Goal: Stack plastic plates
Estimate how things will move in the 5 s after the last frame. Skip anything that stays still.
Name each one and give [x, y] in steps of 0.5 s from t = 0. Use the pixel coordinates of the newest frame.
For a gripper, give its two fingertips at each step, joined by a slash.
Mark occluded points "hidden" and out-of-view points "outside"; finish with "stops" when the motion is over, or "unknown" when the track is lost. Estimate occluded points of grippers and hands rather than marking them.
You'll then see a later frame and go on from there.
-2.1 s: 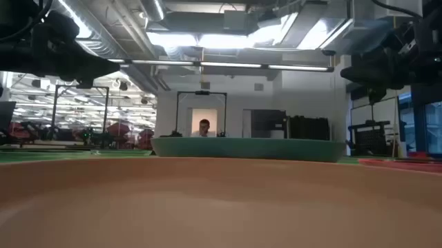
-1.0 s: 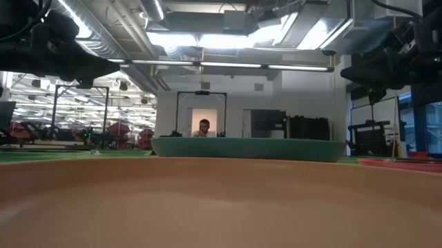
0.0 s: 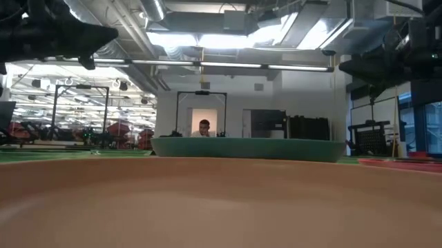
large teal plate: [249, 149] [249, 149] [249, 149] [249, 149] [249, 149] [249, 149] [267, 149] [264, 136] [239, 113] [223, 119] [222, 141]
robot's left gripper: [118, 33]/[118, 32] [138, 54]/[138, 54] [153, 74]/[153, 73] [157, 74]/[157, 74] stops
robot's right gripper: [342, 64]/[342, 65] [335, 67]/[334, 67] [314, 88]/[314, 88] [298, 128]/[298, 130] [298, 135]/[303, 147] [291, 153]/[295, 159] [292, 156]/[292, 157] [291, 152]/[291, 152] [255, 107]/[255, 107] [254, 119]/[254, 119] [251, 136]/[252, 137]

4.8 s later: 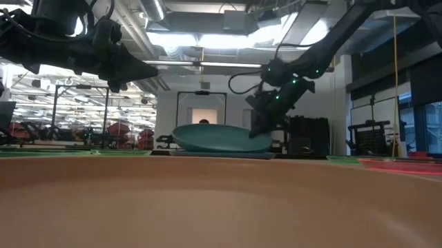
black plate: hidden hidden hidden hidden hidden hidden hidden hidden [432, 167] [411, 165] [368, 140]
robot's left gripper: [158, 73]/[158, 72] [158, 73]/[158, 72] [157, 59]/[157, 58] [159, 60]/[159, 57] [155, 56]/[149, 45] [169, 69]/[164, 59] [182, 86]/[179, 79] [185, 80]/[182, 73] stops
robot's right gripper: [251, 136]/[252, 136] [251, 120]/[257, 124] [274, 82]/[278, 88] [275, 88]/[273, 94] [318, 71]/[302, 84] outside/[425, 131] outside outside outside [416, 169]/[416, 169] [335, 120]/[335, 120]

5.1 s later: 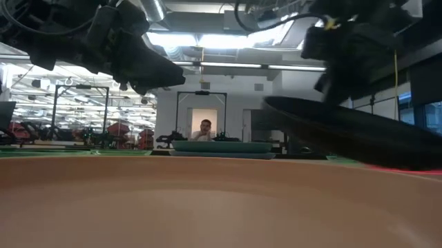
black plate: [359, 134] [247, 100] hidden hidden hidden hidden hidden hidden hidden hidden hidden
orange plate: [220, 203] [220, 203] [220, 203] [220, 203] [220, 203] [220, 203] [220, 203] [220, 203] [221, 203] [267, 178] [248, 158]
robot's left gripper: [185, 80]/[183, 73] [185, 80]/[183, 73] [186, 80]/[184, 73] [186, 81]/[185, 74] [186, 81]/[185, 74] [186, 80]/[184, 74] [183, 78]/[181, 70] [175, 73]/[171, 63] [170, 79]/[164, 69] [170, 79]/[165, 69] [167, 77]/[161, 67]
robot's right gripper: [317, 115]/[317, 115] [268, 94]/[268, 94] [255, 114]/[255, 114] [249, 131]/[249, 131] [246, 135]/[251, 137] [244, 110]/[245, 114] [260, 111]/[256, 120] [227, 145]/[224, 153] [225, 180]/[225, 179] [246, 140]/[246, 140] [242, 98]/[242, 98]

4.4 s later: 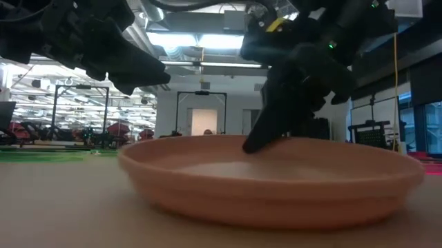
orange plate: [271, 182] [251, 162] [232, 142] [217, 129] hidden hidden hidden hidden hidden hidden hidden
robot's left gripper: [170, 78]/[165, 69] [167, 77]/[161, 67] [167, 76]/[161, 67] [168, 75]/[161, 66] [167, 76]/[161, 66] [165, 91]/[162, 85] [130, 67]/[127, 57] [127, 77]/[123, 70] outside outside outside
robot's right gripper: [246, 149]/[246, 149] [242, 105]/[242, 105] [240, 96]/[240, 96] [237, 122]/[237, 122] [235, 124]/[240, 125] [238, 82]/[242, 83] [267, 81]/[266, 82] [282, 60]/[276, 65] [287, 56]/[278, 62] [288, 58]/[280, 65] [290, 61]/[281, 67]

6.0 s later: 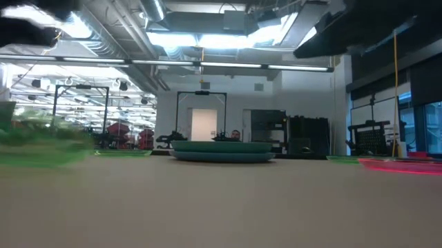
translucent green plate: [36, 139] [90, 121] [144, 102] [198, 84] [206, 115] [211, 134] hidden hidden hidden hidden hidden
robot's left gripper: outside [150, 65]/[150, 65] [185, 81]/[185, 81] [188, 79]/[188, 79] [201, 116]/[201, 116] [204, 135]/[204, 135] [204, 132]/[205, 137] [193, 93]/[193, 97] [104, 85]/[105, 86] [46, 140]/[44, 143] [41, 144]/[37, 148]
robot's right gripper: [307, 49]/[297, 56] [315, 48]/[305, 54] [319, 56]/[309, 62] [319, 57]/[308, 62] [314, 58]/[306, 62] [314, 58]/[306, 62] stops

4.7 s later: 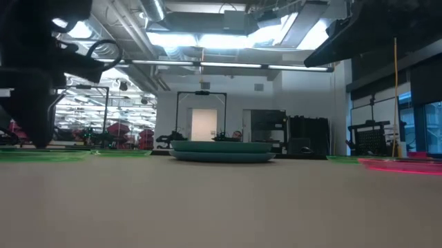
translucent green plate: [41, 156] [41, 156] [41, 156] [42, 156] [43, 155] [45, 155] [70, 133] [128, 104] [175, 111] [203, 134] [209, 141]
robot's left gripper: [46, 144]/[43, 147] [47, 132]/[43, 135] [36, 147]/[31, 153] [41, 148]/[37, 154] [33, 154]/[30, 161] [34, 161]/[34, 162] [65, 133]/[65, 133] [124, 88]/[124, 88] [181, 96]/[181, 96] [201, 130]/[201, 130] [201, 136]/[202, 139]

